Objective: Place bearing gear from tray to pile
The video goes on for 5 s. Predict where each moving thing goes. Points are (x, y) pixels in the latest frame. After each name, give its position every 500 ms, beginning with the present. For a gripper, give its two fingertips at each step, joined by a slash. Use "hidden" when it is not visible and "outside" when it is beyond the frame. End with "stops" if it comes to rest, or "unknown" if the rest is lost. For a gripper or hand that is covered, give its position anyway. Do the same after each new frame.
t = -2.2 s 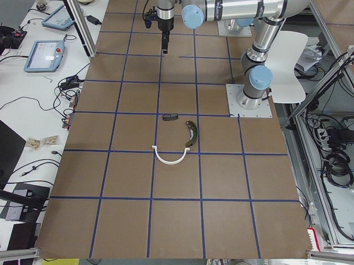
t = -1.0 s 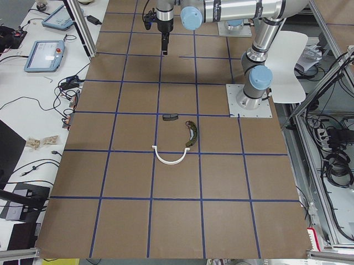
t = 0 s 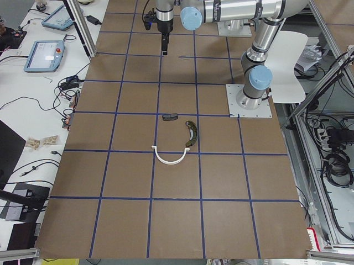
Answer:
robot's right gripper: outside outside outside outside outside outside outside (173, 23)/(173, 21) (178, 50)/(178, 49) (174, 55)/(174, 52) (165, 32)/(164, 25)

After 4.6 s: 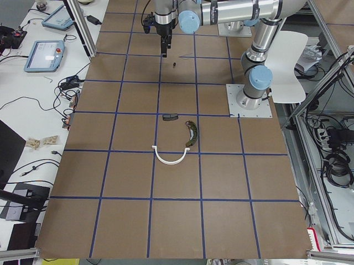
small black bearing gear: (174, 65) (174, 65) (174, 65) (174, 65) (174, 65) (174, 65) (174, 65) (174, 65) (173, 65) (165, 65) (163, 87)
robot's left gripper: (165, 57)/(166, 46) (165, 61)/(166, 50) (167, 63)/(167, 53) (170, 64)/(170, 54) (173, 68)/(174, 58) (174, 69)/(174, 60) (174, 69)/(174, 61) (174, 68)/(175, 65) (172, 67)/(173, 64) (164, 68)/(165, 65) (158, 89)/(158, 86)
robot's right gripper: (170, 50)/(171, 45) (163, 24)/(162, 17) (167, 2)/outside outside outside outside outside stops

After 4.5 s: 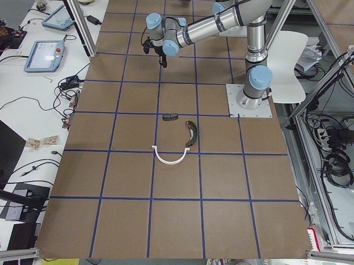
small black bearing gear: (165, 65) (163, 88) (162, 110) (161, 127) (162, 128) stops
robot's left gripper: (164, 68)/(165, 65) (158, 90)/(158, 86) (157, 117)/(159, 114) (164, 129)/(165, 125) (166, 131)/(167, 127) (164, 133)/(168, 121) (159, 126)/(164, 113) (153, 113)/(158, 100) (151, 95)/(154, 83) (152, 82)/(153, 69) (153, 75)/(154, 62)
robot's right gripper: outside outside outside outside outside outside outside (177, 9)/(176, 8) (175, 34)/(175, 33) (176, 51)/(176, 50) (174, 53)/(175, 50)

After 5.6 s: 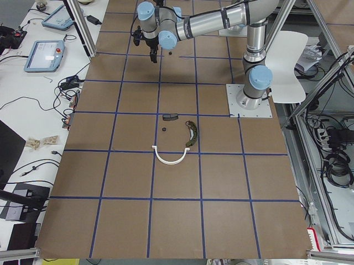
small black bearing gear: (170, 53) (170, 53) (170, 53) (170, 53) (170, 53) (170, 53) (170, 53) (166, 65) (162, 81) (157, 97) (158, 115)
robot's left gripper: (155, 64)/(156, 52) (158, 56)/(160, 46) (162, 53)/(163, 44) (166, 56)/(167, 47) (169, 58)/(170, 50) (171, 57)/(171, 51) (171, 56)/(171, 53) (166, 58)/(166, 56) (157, 75)/(158, 73) (157, 102)/(157, 99) (162, 124)/(163, 120)
robot's right gripper: (160, 25)/(163, 18) outside outside outside outside outside stops

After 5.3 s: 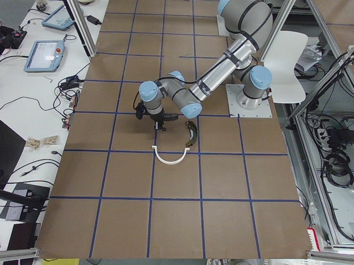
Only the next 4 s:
small black bearing gear: (160, 128) (161, 130) (162, 131) stops
robot's left gripper: (162, 128)/(162, 125) (163, 132)/(164, 128) (164, 133)/(165, 129) (165, 134)/(166, 129) (163, 135)/(164, 123) (154, 114)/(157, 101) (156, 69)/(159, 58) (164, 52)/(168, 41) (170, 54)/(173, 43)

